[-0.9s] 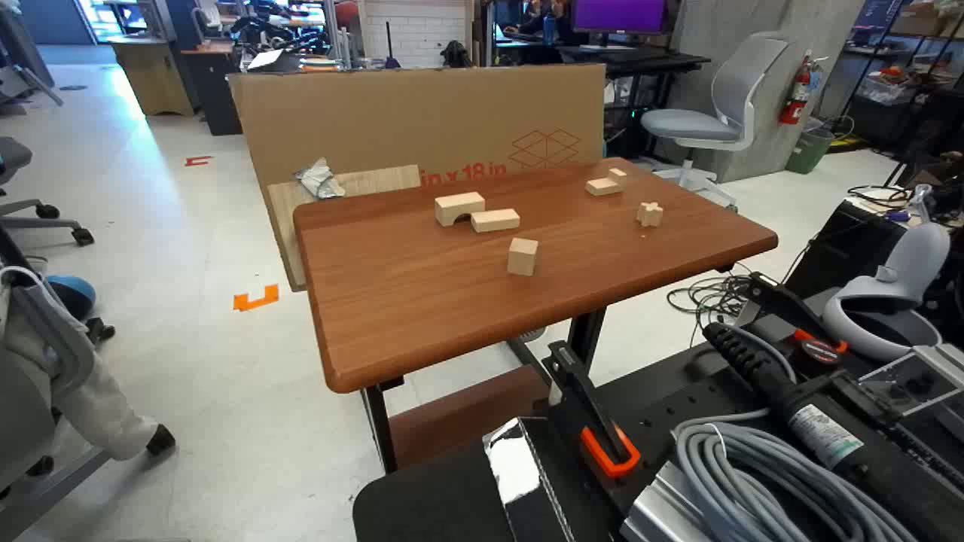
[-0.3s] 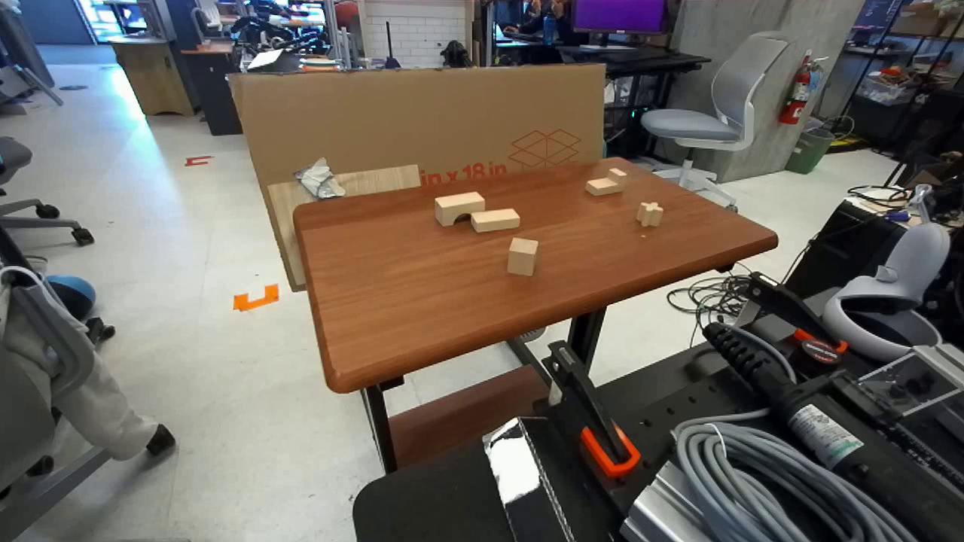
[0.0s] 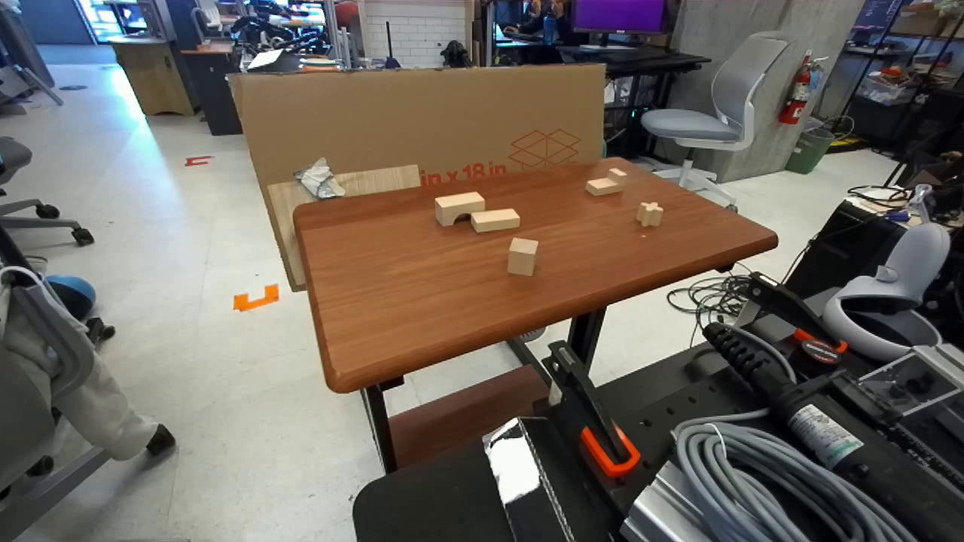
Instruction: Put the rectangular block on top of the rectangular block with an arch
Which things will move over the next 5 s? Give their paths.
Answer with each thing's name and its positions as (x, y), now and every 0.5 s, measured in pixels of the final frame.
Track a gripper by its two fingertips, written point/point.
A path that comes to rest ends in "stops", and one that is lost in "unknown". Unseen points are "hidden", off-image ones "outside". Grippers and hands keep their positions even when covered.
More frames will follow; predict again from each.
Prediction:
rectangular wooden block: (496, 220) (496, 220) (496, 220) (496, 220) (496, 220) (496, 220) (496, 220) (496, 219) (507, 204) (518, 190) (515, 164)
gripper: outside outside (665, 10)/outside (577, 85)/(504, 77) (554, 142)/(487, 143) (553, 186)/(493, 196) (540, 202)/(480, 213) (534, 212)/(476, 222) (524, 226)/(479, 235) (538, 225)/(497, 234) (538, 160)/(492, 166)

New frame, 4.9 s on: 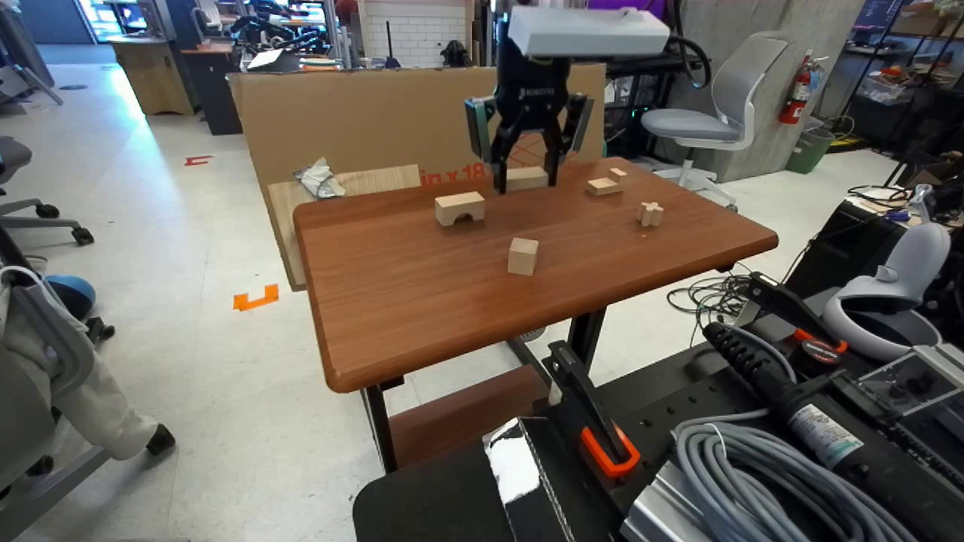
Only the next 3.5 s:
rectangular wooden block: (526, 179) (486, 123) (480, 142) (476, 166) (474, 179) (471, 185) (464, 193) (461, 194)
gripper: (546, 184)/(502, 191) (508, 127)/(460, 131) (496, 144)/(450, 149) (496, 176)/(453, 184) (496, 185)/(454, 194) (493, 188)/(451, 197) (486, 197)/(445, 206) (491, 182)/(432, 195)

